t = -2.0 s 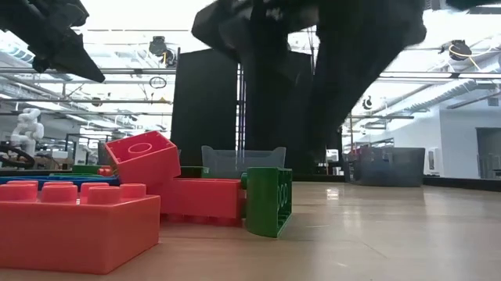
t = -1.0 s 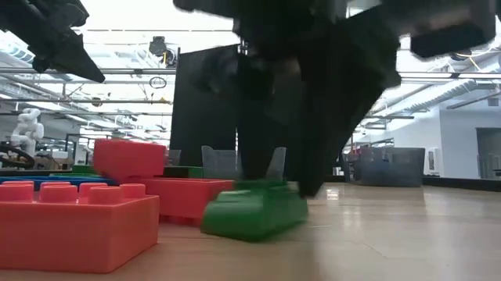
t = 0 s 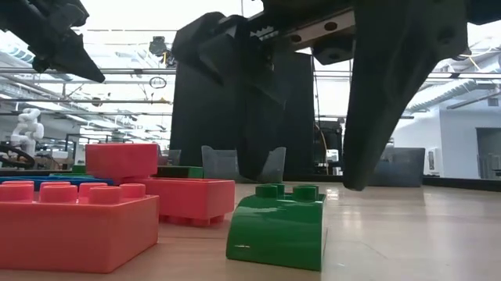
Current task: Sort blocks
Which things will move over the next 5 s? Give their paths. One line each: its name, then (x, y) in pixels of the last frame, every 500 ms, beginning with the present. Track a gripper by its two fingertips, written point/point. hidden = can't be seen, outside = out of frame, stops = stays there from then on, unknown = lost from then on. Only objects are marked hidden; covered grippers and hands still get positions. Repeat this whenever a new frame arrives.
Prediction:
green curved block: (277, 226) (275, 224) (266, 176) (257, 127) (247, 79) (225, 80) (229, 98) (244, 123) (246, 144) (250, 169) (250, 174)
square red block: (122, 163) (122, 163) (112, 161) (101, 159) (91, 158) stops
long red block: (182, 201) (182, 201) (171, 200) (161, 198) (150, 197) stops
green rectangular block: (179, 185) (174, 185) (170, 185) (165, 185) (161, 185) stops
robot's right gripper: (345, 192)/(253, 183) (316, 226)/(211, 201) (316, 269)/(254, 246) (295, 243)/(257, 228) (232, 86)/(213, 86) (207, 84)/(204, 83) (213, 100)/(216, 99) (230, 121)/(233, 121) (235, 148)/(239, 147) (233, 149)/(238, 148) (190, 43)/(190, 51)

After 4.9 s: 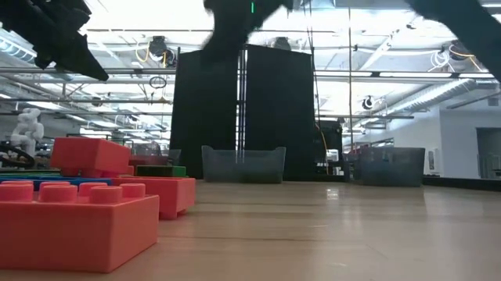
green rounded block: hidden hidden hidden hidden hidden (276, 183) (276, 183) (276, 183) (276, 183) (276, 183) (264, 154)
robot's right gripper: (198, 61)/(200, 68) (101, 10)/(104, 13) (81, 104)/(79, 93) (70, 138)/(68, 124) (110, 180)/(109, 167) (173, 162)/(171, 156) (276, 103)/(271, 109) (268, 131)/(262, 132) (275, 165)/(266, 160) (278, 194)/(270, 187) (277, 193)/(273, 190)

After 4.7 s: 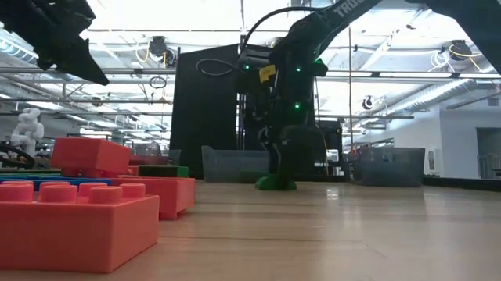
green rounded block: (276, 183) (258, 139) (240, 96) (243, 99) (252, 131) (252, 149) (253, 153) (257, 161) (261, 168) stops
robot's right gripper: (278, 194)/(271, 188) (275, 189)/(272, 187) (223, 107)/(223, 108) (237, 96)/(240, 97) (244, 136)/(246, 136) (248, 153)/(250, 153) (248, 152)/(251, 153) (238, 102)/(239, 110) (206, 44)/(193, 59) (144, 48)/(137, 67) (182, 138)/(170, 146)

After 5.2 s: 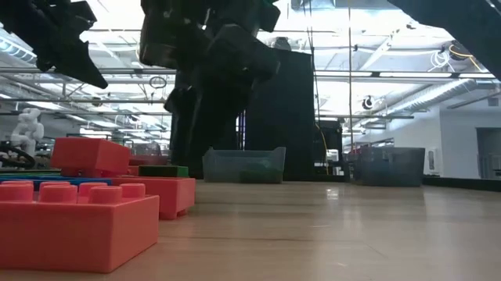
long green block: hidden hidden hidden hidden hidden hidden (192, 113) (209, 125) (225, 132) (235, 135) (244, 139)
robot's right gripper: (188, 157)/(174, 163) (176, 166)/(161, 169) (179, 216)/(164, 211) (170, 215)/(163, 211) (172, 197)/(167, 194) (180, 133)/(175, 135) (203, 118)/(200, 119) (216, 130)/(215, 130) (234, 138)/(234, 138) (243, 139)/(243, 139) (247, 140)/(247, 139)

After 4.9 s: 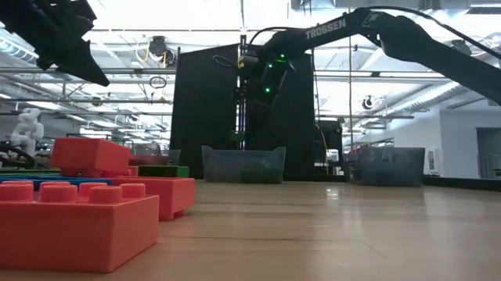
long green block: (243, 137) (248, 149) (253, 161) (254, 165) stops
small red block: (132, 175) (132, 175) (132, 175) (132, 175) (132, 175) (132, 175) (132, 175) hidden hidden (158, 132) (158, 125)
robot's right gripper: (247, 140)/(247, 139) (244, 140)/(244, 138) (239, 135)/(239, 136) (181, 72)/(178, 78) (109, 52)/(119, 69) (91, 103)/(118, 123) (109, 165)/(137, 171) (113, 194)/(138, 196) (128, 199)/(136, 199) (137, 155)/(144, 157) (150, 134)/(155, 136)

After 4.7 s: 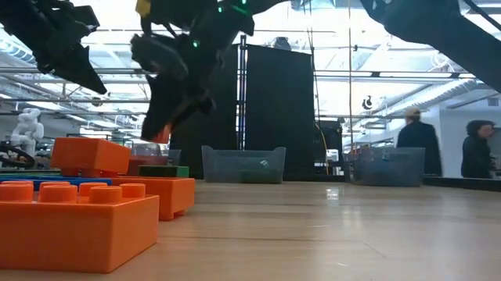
small red block: (158, 132) (157, 121) (156, 110) (155, 110) (152, 129) (150, 147) (149, 158) (149, 158) (149, 158) (149, 158) hidden
robot's right gripper: (146, 139)/(151, 141) (141, 118)/(146, 120) (146, 92)/(151, 94) (144, 111)/(149, 114) (142, 135)/(147, 137) (137, 132)/(152, 140) (140, 58)/(148, 68) (112, 15)/(122, 44) (69, 20)/(112, 72) (33, 76)/(98, 120) (47, 136)/(113, 162)

